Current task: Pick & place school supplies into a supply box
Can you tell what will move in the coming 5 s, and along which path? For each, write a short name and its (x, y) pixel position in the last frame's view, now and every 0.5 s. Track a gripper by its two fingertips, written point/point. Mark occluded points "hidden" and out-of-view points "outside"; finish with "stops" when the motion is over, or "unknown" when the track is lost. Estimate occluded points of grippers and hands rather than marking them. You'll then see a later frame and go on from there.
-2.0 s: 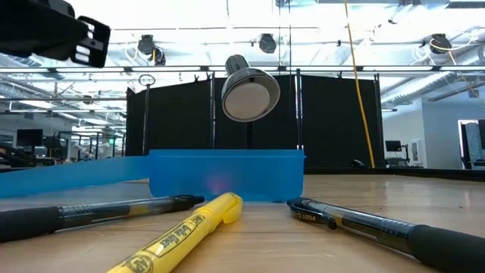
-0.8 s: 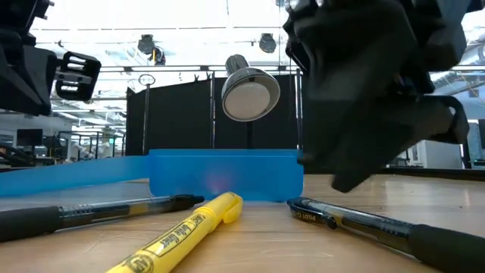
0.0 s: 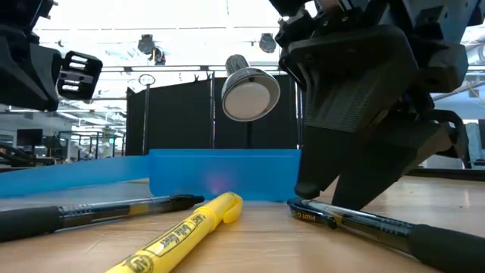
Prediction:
black gel pen: (400, 235) (400, 235) (430, 240) (443, 224) (463, 202) (471, 192) (467, 180) (471, 194) stops
robot's right gripper: (308, 184)/(334, 199) outside/(419, 267) outside/(464, 271) outside/(467, 268) outside/(480, 209) outside outside outside (431, 89)/(439, 91) (461, 179)/(473, 178) outside

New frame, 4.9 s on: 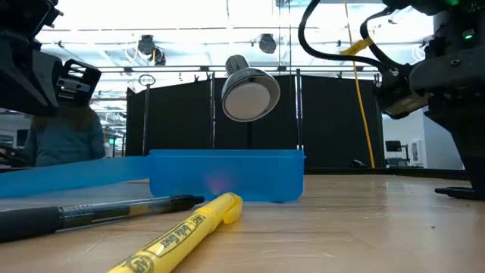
black gel pen: (471, 194) (470, 194) (456, 171) (421, 113) (386, 55) (341, 75) (301, 90) hidden hidden hidden hidden
robot's left gripper: (50, 110)/(42, 109) (51, 110)/(42, 109) (52, 106)/(43, 105) (53, 104)/(44, 103) (53, 103)/(44, 102) (52, 105)/(43, 104) (47, 113)/(38, 113) (54, 97)/(45, 96) (66, 58)/(59, 53) (63, 13)/(62, 12) (86, 152)/(86, 147)
robot's right gripper: (483, 214)/outside outside (479, 211)/(481, 209) (424, 162)/(426, 165) (317, 48)/(319, 57) (262, 83)/(262, 83) (252, 103)/(252, 104) (253, 40)/(253, 40) (299, 93)/(299, 93) (363, 111)/(363, 111) (426, 77)/(426, 77)

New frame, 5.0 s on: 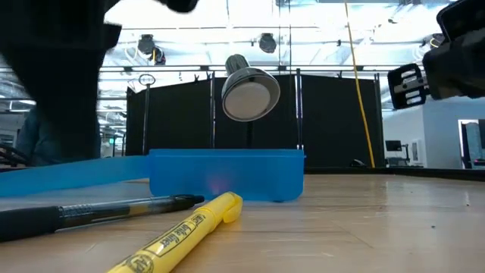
black gel pen: (85, 215) (86, 215) (85, 214) (84, 205) (77, 176) (71, 147) (134, 91) (230, 49) (236, 146) hidden hidden
yellow highlighter: (179, 240) (179, 240) (179, 240) (176, 239) (163, 237) (149, 235) (144, 234) stops
robot's left gripper: (86, 152)/(86, 147) (93, 200)/(113, 205) (29, 244)/(28, 262) outside (41, 242)/(41, 245) (19, 224)/(17, 228) (165, 1)/outside (230, 89)/(239, 85) (228, 166)/(236, 165) (225, 180)/(234, 179) (220, 125)/(254, 115)
robot's right gripper: (426, 77)/(426, 77) (444, 81)/(444, 81) (444, 78)/(444, 78) (442, 73)/(442, 73) (440, 61)/(440, 61) (440, 60)/(440, 60) (440, 60)/(440, 60) (441, 62)/(441, 62) (442, 66)/(442, 66) (443, 65)/(443, 65) (454, 61)/(454, 61)

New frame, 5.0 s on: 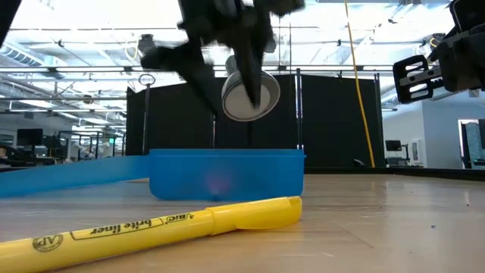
yellow highlighter: (144, 234) (144, 234) (144, 234) (144, 234) (144, 234) (144, 229) (143, 227) (156, 208) (171, 188) (180, 177) (189, 167)
robot's left gripper: (220, 125)/(254, 115) (193, 20)/outside (158, 131)/(174, 105) (222, 147)/(249, 118) (202, 205)/(226, 197) outside outside (199, 210)/(203, 210) (272, 66)/(276, 63) (210, 93)/(213, 92) (203, 166)/(206, 165)
robot's right gripper: (454, 61)/(454, 61) (453, 60)/(453, 60) (450, 49)/(450, 49) (448, 55)/(448, 55) (430, 71)/(430, 71) (430, 69)/(430, 69) (430, 69)/(430, 69) (430, 66)/(430, 66) (430, 62)/(430, 62) (429, 55)/(429, 55) (430, 55)/(430, 55)

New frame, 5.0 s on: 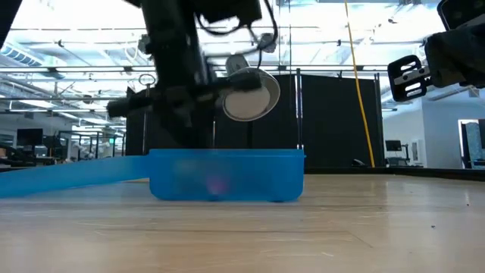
yellow highlighter: (189, 167) (198, 178) stops
robot's left gripper: (203, 166)/(206, 165) (208, 177)/(226, 172) (238, 115)/(261, 106) outside outside outside outside outside (113, 9)/(113, 9) (104, 41)/(104, 41) (103, 59)/(103, 59)
robot's right gripper: (430, 55)/(430, 55) (441, 53)/(441, 53) (442, 53)/(442, 53) (441, 72)/(441, 72) (438, 38)/(438, 38) outside outside outside (391, 20)/(391, 20) (384, 29)/(384, 29) (389, 57)/(389, 57)

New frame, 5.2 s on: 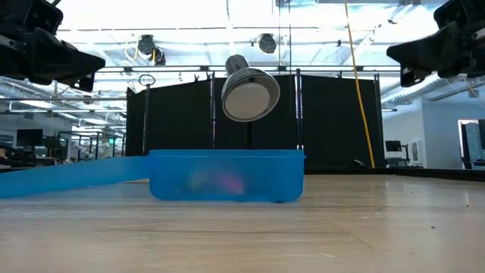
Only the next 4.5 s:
robot's left gripper: (103, 62)/(103, 62) (107, 77)/(105, 76) stops

